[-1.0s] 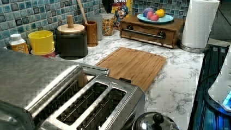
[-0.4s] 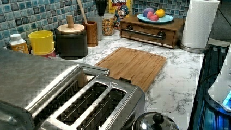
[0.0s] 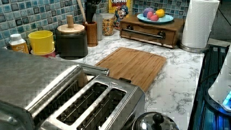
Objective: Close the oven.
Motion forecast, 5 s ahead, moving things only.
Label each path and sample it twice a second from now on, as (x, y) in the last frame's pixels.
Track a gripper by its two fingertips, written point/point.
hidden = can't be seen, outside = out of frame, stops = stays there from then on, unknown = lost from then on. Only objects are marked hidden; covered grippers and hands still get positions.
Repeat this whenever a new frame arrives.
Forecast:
toaster oven door: (75, 71) (75, 71) (75, 71) (75, 71) (75, 71) (75, 71) (75, 71) (74, 69) (70, 66) (65, 62) (58, 62)
black robot gripper: (88, 24)/(91, 23) (86, 43)/(89, 42) (86, 59)/(88, 58) (83, 63)/(86, 62) (83, 66)/(86, 66) (82, 68)/(85, 67) (81, 67)/(83, 67) (79, 65)/(82, 64) (72, 58)/(75, 58) (65, 53)/(68, 52) (56, 56)/(60, 55)

